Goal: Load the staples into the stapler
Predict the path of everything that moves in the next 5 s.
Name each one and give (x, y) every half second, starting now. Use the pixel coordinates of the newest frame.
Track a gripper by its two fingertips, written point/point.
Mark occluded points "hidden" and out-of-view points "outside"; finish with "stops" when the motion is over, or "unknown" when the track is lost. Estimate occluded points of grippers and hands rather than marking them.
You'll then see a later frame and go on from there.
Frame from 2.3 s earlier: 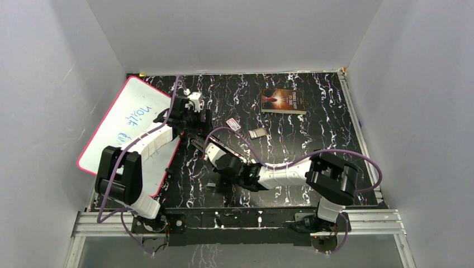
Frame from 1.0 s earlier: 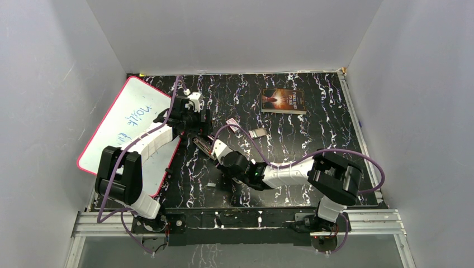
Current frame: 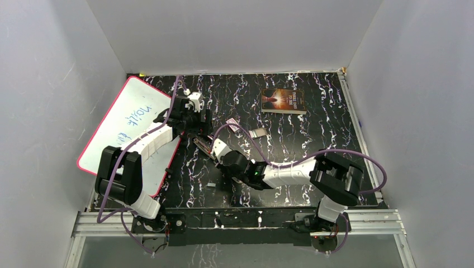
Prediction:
small staple fragment: (224, 198) (224, 198) (224, 198) hidden hidden hidden hidden hidden (228, 157) (226, 161) (225, 162)
robot's right gripper: (223, 163)/(224, 161) (219, 169)/(220, 167) (221, 190)/(222, 188) (220, 195)/(222, 190) (221, 196)/(223, 189) (222, 196)/(224, 191) (223, 194)/(223, 192) (216, 183)/(216, 181) (230, 161)/(231, 160) (229, 164)/(230, 162) (229, 165)/(230, 164)

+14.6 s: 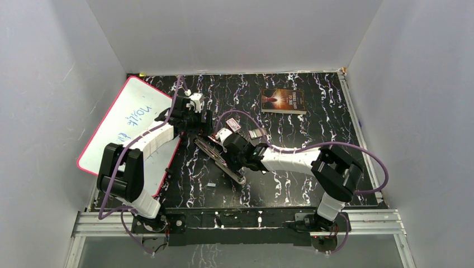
robot's right gripper: (228, 165)/(232, 162) (232, 168)/(236, 165) (237, 171)/(241, 168) (237, 166)/(241, 162) (235, 156)/(240, 149) (232, 161)/(236, 154) (225, 173)/(228, 165) (224, 177)/(226, 167) (221, 179)/(222, 170) (219, 185)/(218, 175) (216, 188)/(216, 177)

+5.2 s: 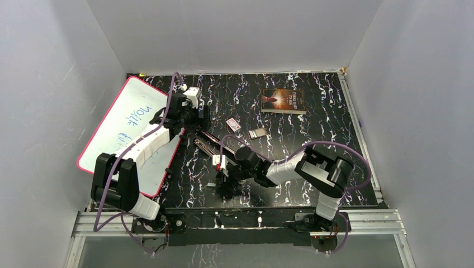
silver staple strip: (211, 185) (211, 185) (211, 185) (211, 185) (211, 185) (207, 178) (216, 161) (228, 154) (234, 152) (233, 154) (228, 161)
robot's right gripper: (215, 189)/(215, 178) (213, 192)/(213, 181) (212, 190)/(213, 181) (212, 187)/(213, 182) (212, 185)/(212, 184) (208, 179)/(208, 177) (218, 160)/(219, 159) (232, 155)/(233, 154) (236, 153)/(237, 153) (230, 158)/(231, 157) (229, 164)/(230, 164)

